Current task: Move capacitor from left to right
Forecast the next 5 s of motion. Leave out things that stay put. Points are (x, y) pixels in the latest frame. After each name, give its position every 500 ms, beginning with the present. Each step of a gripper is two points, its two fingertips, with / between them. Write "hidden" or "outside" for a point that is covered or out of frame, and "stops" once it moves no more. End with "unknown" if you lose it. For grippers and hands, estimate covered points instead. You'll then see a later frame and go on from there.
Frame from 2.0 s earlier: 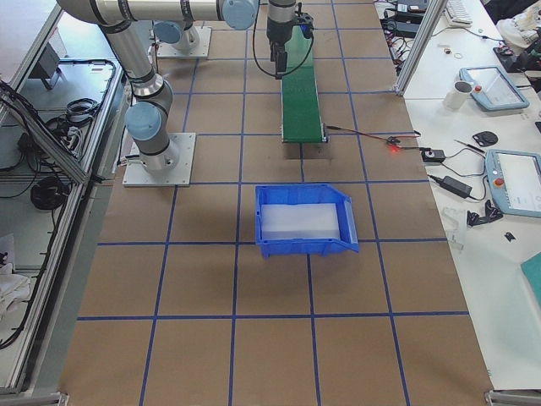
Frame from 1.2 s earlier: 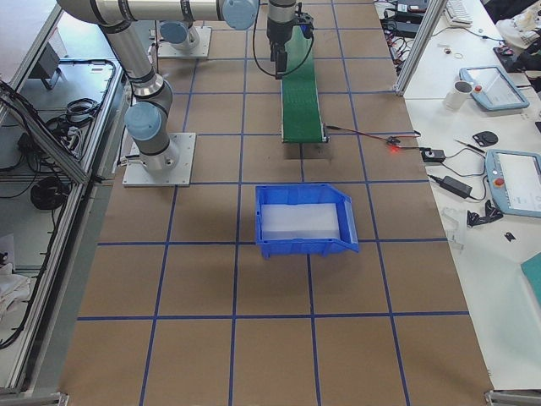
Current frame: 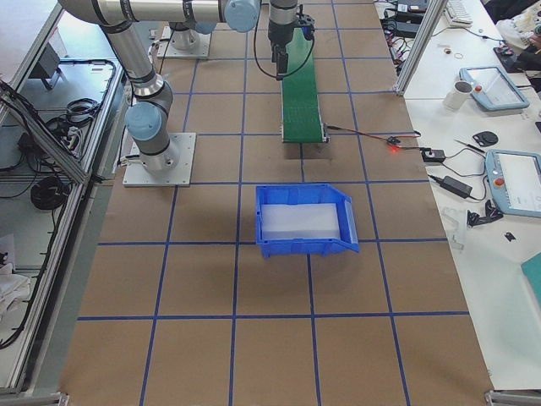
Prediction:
robot's left gripper: outside outside outside outside outside outside/(277, 0) outside/(275, 0) outside outside outside (302, 0)/(303, 3)
robot's right gripper: (275, 64)/(279, 81) (285, 68)/(289, 85) (290, 67)/(293, 84) (290, 67)/(293, 84) (289, 69)/(293, 85) (289, 71)/(292, 86) (289, 71)/(292, 87) (290, 70)/(292, 86) (285, 70)/(285, 86) (282, 67)/(284, 84) (290, 70)/(293, 88)

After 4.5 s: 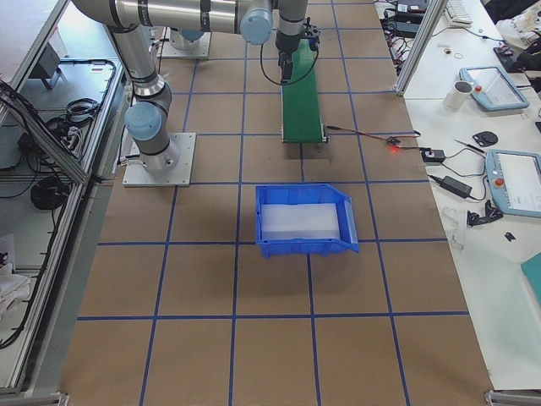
robot's left gripper: outside outside/(304, 1) (297, 17)/(297, 20) (295, 24)/(296, 26) (295, 27)/(295, 30) (295, 24)/(296, 31) (287, 21)/(289, 30) (291, 7)/(294, 17) outside/(297, 4) outside outside
robot's right gripper: (281, 67)/(284, 85) (290, 69)/(292, 88) (301, 81)/(304, 100) (308, 89)/(311, 107) (310, 92)/(313, 110) (309, 92)/(313, 110) (305, 94)/(308, 112) (302, 92)/(305, 111) (301, 94)/(303, 112) (296, 95)/(298, 113) (296, 95)/(298, 113)

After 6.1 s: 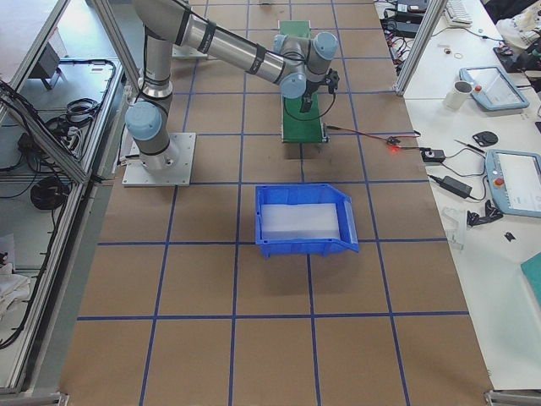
small dark capacitor: hidden hidden hidden hidden hidden (303, 113) (306, 118) (311, 126) (309, 154) (306, 187) (305, 200)
robot's right gripper: (302, 93)/(302, 112) (303, 94)/(303, 112) (302, 94)/(302, 113) (302, 94)/(301, 113) (301, 96)/(301, 114) (301, 108)/(302, 115) (306, 114)/(307, 120) (309, 119)/(312, 125) (296, 165)/(299, 172) (301, 190)/(302, 197) (300, 197)/(301, 205)

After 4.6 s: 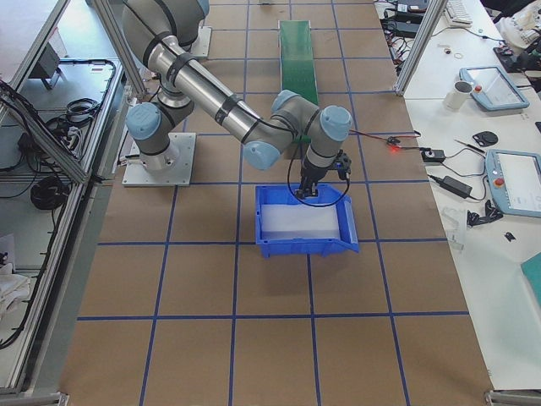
small dark capacitor: (305, 194) (305, 201) (306, 208) (306, 216) (309, 218) stops
robot's right gripper: (302, 191)/(303, 199) (299, 199)/(300, 207) (296, 206)/(297, 214) (303, 213)/(304, 221) (308, 215)/(309, 223) (306, 215)/(308, 223) (305, 215)/(307, 224) (299, 200)/(306, 224) (293, 138)/(298, 160) (295, 79)/(299, 97) (286, 58)/(289, 74)

